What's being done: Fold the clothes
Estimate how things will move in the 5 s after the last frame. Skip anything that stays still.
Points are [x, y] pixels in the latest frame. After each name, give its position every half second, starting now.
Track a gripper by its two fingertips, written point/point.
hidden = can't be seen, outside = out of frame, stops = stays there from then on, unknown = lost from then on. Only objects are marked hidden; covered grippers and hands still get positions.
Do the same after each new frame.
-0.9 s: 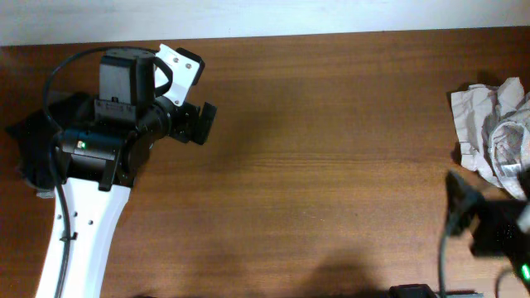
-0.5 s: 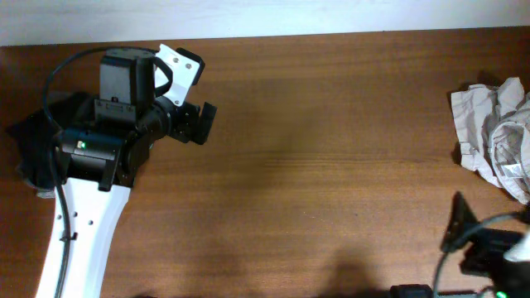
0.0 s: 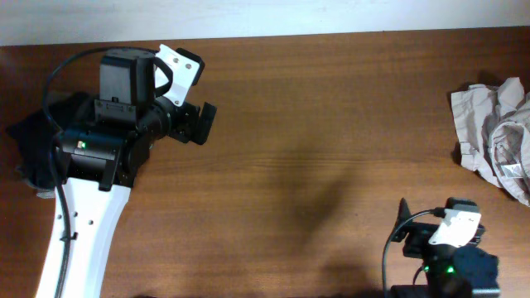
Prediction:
robot's left gripper: [170, 85]/[218, 107] [170, 85]/[218, 107] [170, 85]/[218, 107] [170, 85]/[218, 107] [147, 105]/[198, 125] [117, 148]/[171, 155] [129, 187]/[178, 190] [132, 191]/[181, 193] stops
robot's right gripper: [403, 200]/[453, 207] [387, 209]/[431, 214] [376, 216]/[418, 219] stops

